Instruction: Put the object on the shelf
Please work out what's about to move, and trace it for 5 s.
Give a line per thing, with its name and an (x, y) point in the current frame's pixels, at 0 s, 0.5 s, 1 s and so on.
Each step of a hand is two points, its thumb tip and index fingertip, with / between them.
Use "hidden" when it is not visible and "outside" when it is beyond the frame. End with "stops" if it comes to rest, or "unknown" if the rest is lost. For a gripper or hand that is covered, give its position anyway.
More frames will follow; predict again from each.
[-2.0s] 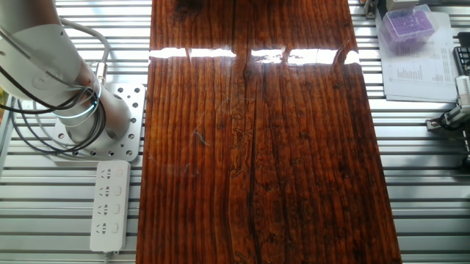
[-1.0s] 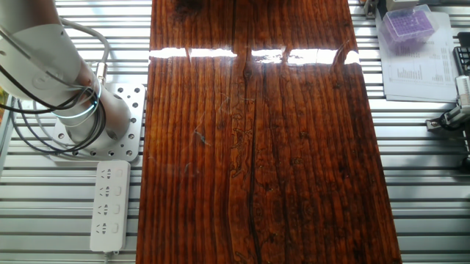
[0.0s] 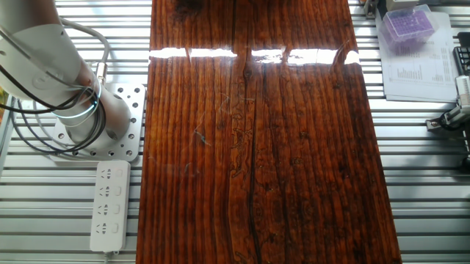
human hand: outside (467, 154)/(469, 161) (464, 146)/(464, 154) (464, 142)/(460, 149) outside outside outside outside outside outside outside

